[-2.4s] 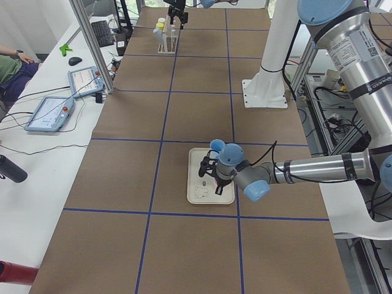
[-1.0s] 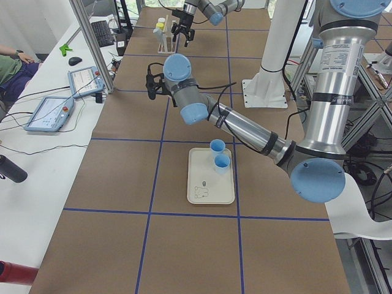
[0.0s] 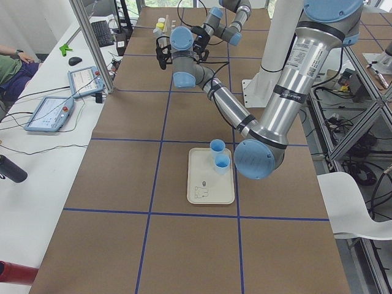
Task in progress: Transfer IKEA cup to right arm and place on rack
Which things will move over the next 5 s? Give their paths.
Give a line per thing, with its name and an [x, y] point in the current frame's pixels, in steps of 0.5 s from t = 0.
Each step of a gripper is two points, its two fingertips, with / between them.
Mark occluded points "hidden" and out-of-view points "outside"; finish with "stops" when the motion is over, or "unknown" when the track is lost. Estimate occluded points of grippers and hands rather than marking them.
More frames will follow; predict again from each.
pink cup: hidden hidden hidden hidden hidden hidden hidden hidden hidden [176, 30] [173, 18]
robot's left gripper: [183, 64]/[183, 64] [189, 61]/[189, 61] [191, 60]/[191, 60] [192, 61]/[192, 61] [193, 61]/[192, 60] [192, 60]/[192, 59] [192, 59]/[192, 59] [191, 61]/[190, 54] [180, 75]/[179, 57] [169, 110]/[170, 92] [162, 140]/[168, 122]
robot's right gripper: [197, 67]/[184, 61] [198, 67]/[185, 61] [197, 66]/[185, 60] [197, 65]/[185, 58] [196, 63]/[184, 56] [195, 61]/[182, 54] [194, 61]/[183, 55] [194, 61]/[184, 55] [190, 56]/[181, 50] [181, 38]/[173, 31] [175, 19]/[167, 12]

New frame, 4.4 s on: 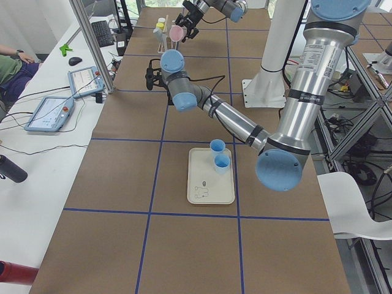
pink cup: [177, 33] [174, 21] [171, 9] [171, 5] [171, 10] [171, 14] [171, 18] [171, 20] [172, 23] [173, 26] [174, 29]
robot's left gripper: [171, 100]/[172, 82] [163, 134]/[168, 116] [161, 149]/[168, 132] stops
robot's right gripper: [183, 44]/[175, 36] [175, 23]/[168, 16] [174, 9]/[166, 3] [175, 3]/outside [175, 8]/[166, 6] [175, 12]/[167, 11] [175, 14]/[167, 14] [176, 16]/[168, 16] stops

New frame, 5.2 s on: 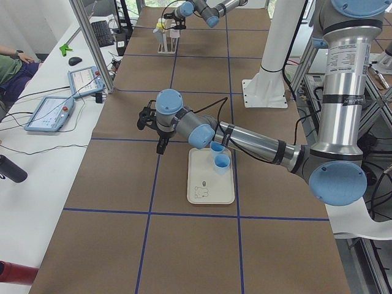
light blue cup: [217, 148] [217, 148] [217, 148] [217, 148] [217, 148] [217, 148] [216, 147] [213, 143] [211, 139] [205, 119] [196, 86]
robot's left gripper: [162, 150]/[169, 133] [162, 151]/[169, 133] [173, 158]/[178, 141] [194, 153]/[199, 138] [207, 152]/[213, 138] [209, 155]/[215, 143] [211, 156]/[216, 147] [214, 151]/[214, 151] [211, 145]/[212, 145] [202, 129]/[202, 129] [195, 94]/[195, 94]
robot's right gripper: [177, 18]/[167, 19] [175, 19]/[164, 18] [181, 22]/[169, 17] [187, 25]/[176, 19] [188, 27]/[178, 22] [188, 28]/[178, 22] [188, 28]/[178, 22] [188, 28]/[178, 22] [188, 28]/[178, 22] [187, 34]/[177, 29] [186, 46]/[176, 41]

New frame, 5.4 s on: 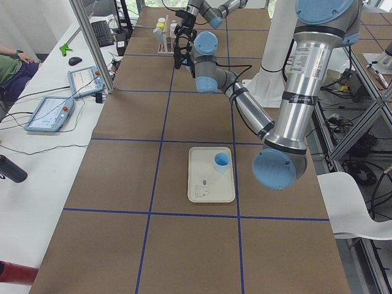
robot's left gripper: [192, 63]/[192, 63] [195, 46]/[194, 45] [196, 47]/[196, 47] [198, 50]/[198, 49] [198, 51]/[198, 51] [198, 53]/[198, 52] [198, 53]/[198, 53] [199, 54]/[198, 53] [199, 54]/[198, 51] [197, 59]/[195, 44] [188, 79]/[187, 62]
robot's right gripper: [188, 48]/[177, 44] [194, 51]/[182, 47] [203, 55]/[190, 51] [205, 56]/[191, 51] [205, 55]/[191, 50] [205, 55]/[191, 49] [205, 54]/[191, 48] [204, 55]/[192, 49] [202, 55]/[192, 50] [200, 55]/[191, 51] [191, 50]/[182, 46]

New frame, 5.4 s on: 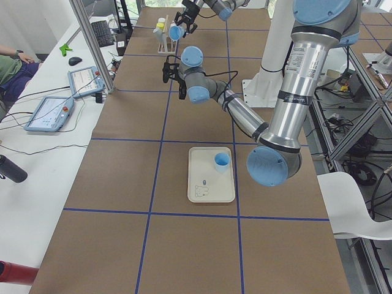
light blue cup: [176, 32] [175, 16] [174, 7] [174, 5] [173, 3] [176, 7] [178, 12] [177, 16] [176, 18] [175, 20] [174, 22]
robot's left gripper: [180, 99]/[182, 82] [175, 122]/[181, 106] [172, 136]/[179, 119] stops
robot's right gripper: [182, 37]/[175, 31] [179, 19]/[171, 13] [180, 5]/[173, 0] outside [177, 3]/[170, 2] [178, 6]/[171, 6] [179, 8]/[172, 9] [178, 9]/[172, 11] [177, 11]/[170, 12] [176, 12]/[170, 14] [175, 13]/[168, 15]

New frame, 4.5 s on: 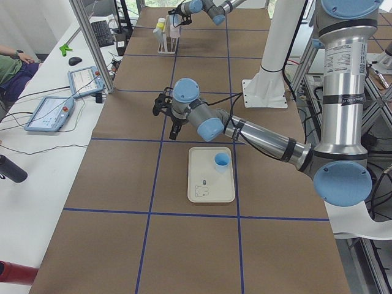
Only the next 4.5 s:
robot's left gripper: [174, 136]/[181, 119] [174, 136]/[181, 119] [173, 136]/[181, 119] [173, 135]/[180, 118] [174, 137]/[180, 119] [181, 147]/[186, 130] [200, 159]/[205, 143] [211, 170]/[216, 155] [215, 172]/[220, 157] [217, 171]/[221, 159]
robot's right gripper: [176, 12]/[170, 14] [175, 13]/[168, 15] [174, 13]/[167, 15] [174, 13]/[167, 15] [173, 16]/[164, 16] [180, 22]/[169, 18] [187, 24]/[177, 17] [191, 27]/[182, 22] stops

